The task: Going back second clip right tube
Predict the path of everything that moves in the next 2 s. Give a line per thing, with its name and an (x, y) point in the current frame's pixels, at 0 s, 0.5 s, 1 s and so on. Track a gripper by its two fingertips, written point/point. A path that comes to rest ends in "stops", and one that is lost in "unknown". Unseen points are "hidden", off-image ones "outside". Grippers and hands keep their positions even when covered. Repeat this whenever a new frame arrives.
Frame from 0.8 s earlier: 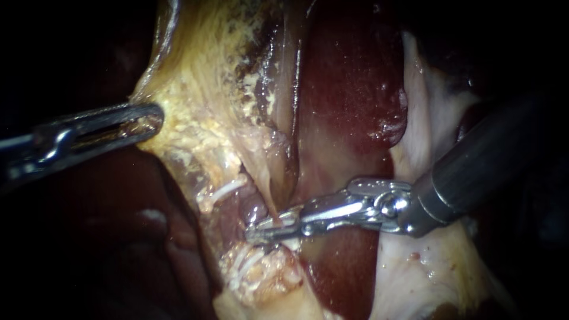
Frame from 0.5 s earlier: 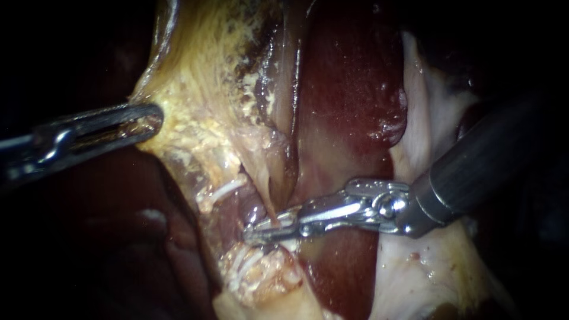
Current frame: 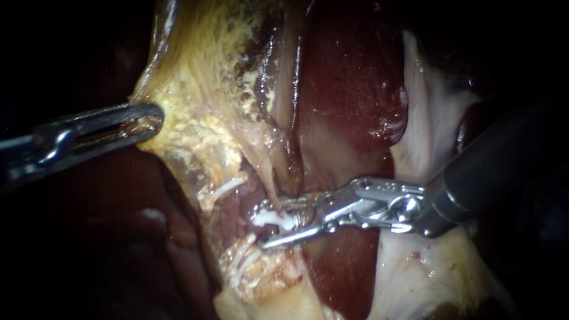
white surgical clip: (273, 220) (270, 220) (278, 222) (286, 223) (293, 224)
yellowish gallbladder tissue: (218, 93) (218, 93) (236, 94) (255, 95) (269, 96)
left gripper: (161, 112)/(160, 125) (162, 112)/(161, 125) (197, 113)/(196, 126) (232, 114)/(231, 127) (260, 115)/(260, 128)
right gripper: (256, 209)/(261, 246) (291, 183)/(292, 227) (308, 172)/(311, 221) (325, 162)/(331, 215) (339, 153)/(347, 211)

